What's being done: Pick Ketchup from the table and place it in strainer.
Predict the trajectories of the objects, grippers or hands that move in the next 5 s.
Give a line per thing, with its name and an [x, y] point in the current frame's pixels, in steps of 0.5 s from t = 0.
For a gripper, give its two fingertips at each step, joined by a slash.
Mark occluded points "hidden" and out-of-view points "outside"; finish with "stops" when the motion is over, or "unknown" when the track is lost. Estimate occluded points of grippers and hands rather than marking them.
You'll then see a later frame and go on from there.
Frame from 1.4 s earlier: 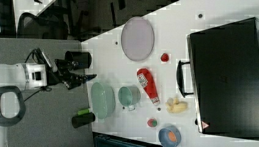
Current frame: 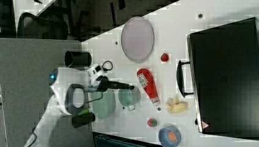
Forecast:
red ketchup bottle: [148, 86] [148, 86] [147, 86] [146, 86] [128, 86] [106, 85] [92, 96] [91, 101] [97, 101] [102, 100] [102, 100]
black robot gripper: [134, 87]/[128, 86] [140, 80]/[134, 80] [146, 77]/[140, 77] [151, 81]/[145, 81] [135, 81]/[128, 81] [112, 80]/[107, 81] [99, 93]/[94, 93] [96, 100]/[90, 100] [98, 102]/[91, 101] [100, 104]/[92, 101] [100, 105]/[92, 96]

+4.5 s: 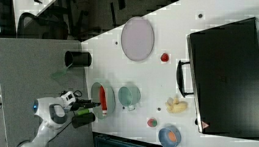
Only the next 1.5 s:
black robot gripper: [100, 104]/[92, 102] [100, 105]/[92, 96] [100, 105]/[92, 91] [100, 106]/[92, 86]

